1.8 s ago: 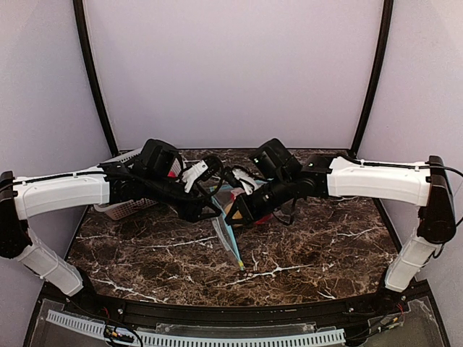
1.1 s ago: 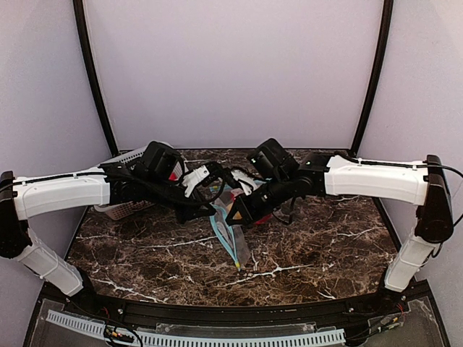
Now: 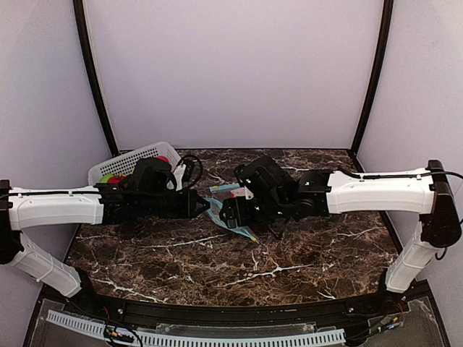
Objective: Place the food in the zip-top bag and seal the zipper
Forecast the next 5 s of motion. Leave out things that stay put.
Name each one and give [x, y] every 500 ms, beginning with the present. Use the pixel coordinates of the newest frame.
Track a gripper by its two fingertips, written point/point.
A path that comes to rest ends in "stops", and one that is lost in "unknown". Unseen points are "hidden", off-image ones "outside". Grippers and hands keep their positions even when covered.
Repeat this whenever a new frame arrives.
clear zip-top bag with blue zipper: [231, 220] [228, 218] [226, 217] [227, 217] [228, 216] [227, 213] stops
left gripper: [210, 204]/[210, 206] [205, 203]/[205, 205] [203, 204]/[203, 206] [204, 207]/[204, 209] [196, 205]/[196, 208] [157, 184]/[158, 191] [127, 172]/[129, 180] [117, 178]/[119, 187] [114, 180]/[115, 190] [117, 180]/[116, 192] [119, 180]/[116, 191]
right gripper: [221, 215]/[229, 227] [228, 221]/[232, 231] [233, 224]/[236, 232] [238, 221]/[240, 228] [242, 218]/[244, 223] [244, 216]/[246, 220] stops

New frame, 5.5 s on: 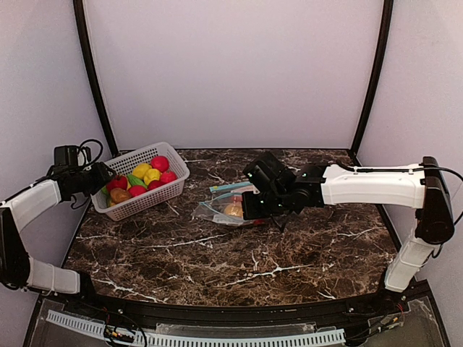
clear zip-top bag with blue zipper: [224, 211] [224, 211] [224, 211] [224, 211] [224, 211] [224, 211] [223, 210] [223, 210] [223, 210] [219, 208] [214, 205]
brown potato: [120, 196] [120, 196] [119, 199] [119, 200] [119, 199] [119, 199] [118, 201] [117, 200] [115, 174] [168, 176] [215, 184]
left gripper: [114, 171]/[109, 181] [119, 177]/[114, 190] [122, 184]/[114, 197] [120, 186]/[112, 198] [117, 184]/[111, 197] [118, 186]/[111, 198] [123, 189]/[112, 202] [121, 189]/[111, 202] [118, 160]/[109, 175] [174, 162]/[163, 178] [222, 173]/[212, 189]

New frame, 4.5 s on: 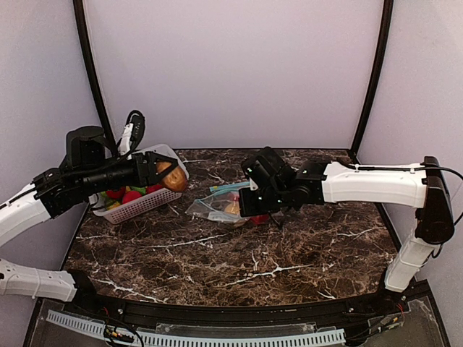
brown potato: [171, 176] [218, 184] [215, 192] [216, 201] [220, 203] [218, 207] stops
left gripper: [177, 162]/[166, 179] [225, 174]/[215, 189] [225, 185]/[214, 199] [226, 197]/[215, 208] [229, 201]/[218, 210] [222, 191]/[211, 206] [223, 196]/[213, 210] [225, 202]/[217, 215] [226, 204]/[218, 218] [226, 204]/[217, 218] [213, 185]/[208, 192]
right gripper: [241, 212]/[242, 215] [238, 208]/[239, 212] [233, 204]/[236, 208] stops

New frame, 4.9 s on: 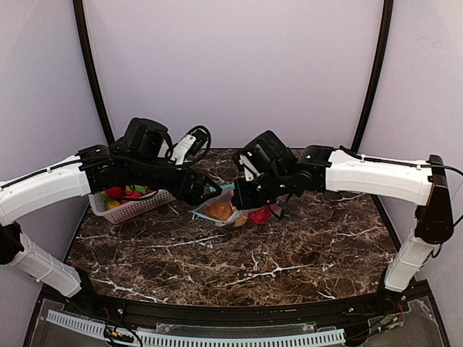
wrinkled yellow toy fruit: hidden [151, 179] [151, 179] [151, 178] [150, 177] [145, 167] [143, 160] [154, 191] [165, 215] [172, 222] [174, 220]
left gripper: [220, 189]/[214, 195] [168, 162]/[169, 173] [158, 164]/[159, 175] [155, 168]/[152, 178] [155, 169]/[148, 178] [148, 157]/[143, 167] [144, 151]/[140, 160] [174, 182]/[168, 192] [191, 205]/[185, 216] [180, 210]/[177, 221] [177, 213]/[176, 224]

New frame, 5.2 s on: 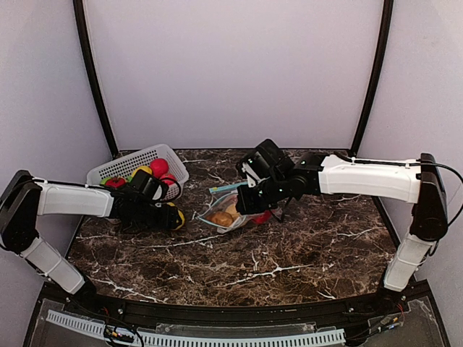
clear zip-top bag with blue zipper: [226, 213] [226, 213] [227, 214] [227, 215] [227, 215] [228, 217] [229, 221] [231, 224] stops
wrinkled yellow toy fruit: [174, 218] [173, 220] [173, 220] [173, 220] [170, 216] [193, 215] [224, 217] [221, 223] [220, 227] [222, 229] [224, 228]
left gripper: [176, 213]/[177, 225] [177, 210]/[173, 220] [178, 208]/[173, 217] [178, 209]/[172, 219] [174, 205]/[168, 215] [192, 204]/[190, 213] [217, 206]/[222, 214] [216, 217]/[222, 223] [216, 220]/[224, 227] [216, 223]/[223, 229] [212, 228]/[214, 233]
right gripper: [237, 209]/[239, 213] [237, 209]/[239, 213] [238, 210]/[240, 214] [238, 210]/[240, 215] [238, 210]/[240, 214] [238, 211]/[240, 215] [237, 212]/[239, 216] [228, 217]/[230, 220] [226, 221]/[228, 224] [229, 223]/[231, 226] [231, 222]/[233, 225]

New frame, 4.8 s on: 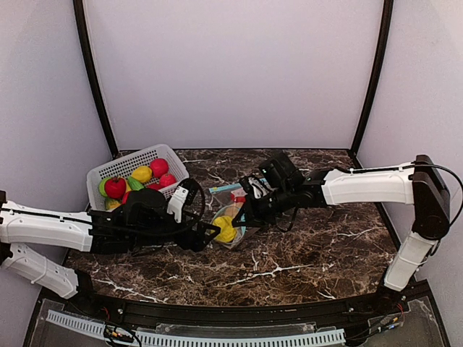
clear zip-top bag with blue zipper: [233, 226] [233, 226] [233, 226] [234, 226] [235, 227] [236, 234] [234, 235] stops
brown potato: hidden hidden hidden hidden hidden [232, 232] [226, 233] hidden [220, 233] [219, 233] hidden
wrinkled yellow toy fruit: [224, 228] [224, 228] [224, 228] [225, 228] [225, 229] [227, 239] [228, 242] stops
left gripper: [215, 225]/[219, 231] [209, 231]/[209, 234] [209, 227]/[208, 230] [212, 223]/[210, 227] [213, 226]/[213, 229] [213, 228]/[213, 231] [213, 227]/[212, 230] [212, 228]/[211, 230] stops
right gripper: [231, 223]/[233, 226] [231, 222]/[233, 225] [232, 222]/[233, 224] [232, 221]/[234, 224] [232, 221]/[234, 224] [234, 216]/[238, 221] [227, 226]/[240, 236] [213, 238]/[227, 246] [224, 237]/[234, 252] [220, 233]/[230, 245] [211, 236]/[223, 248]

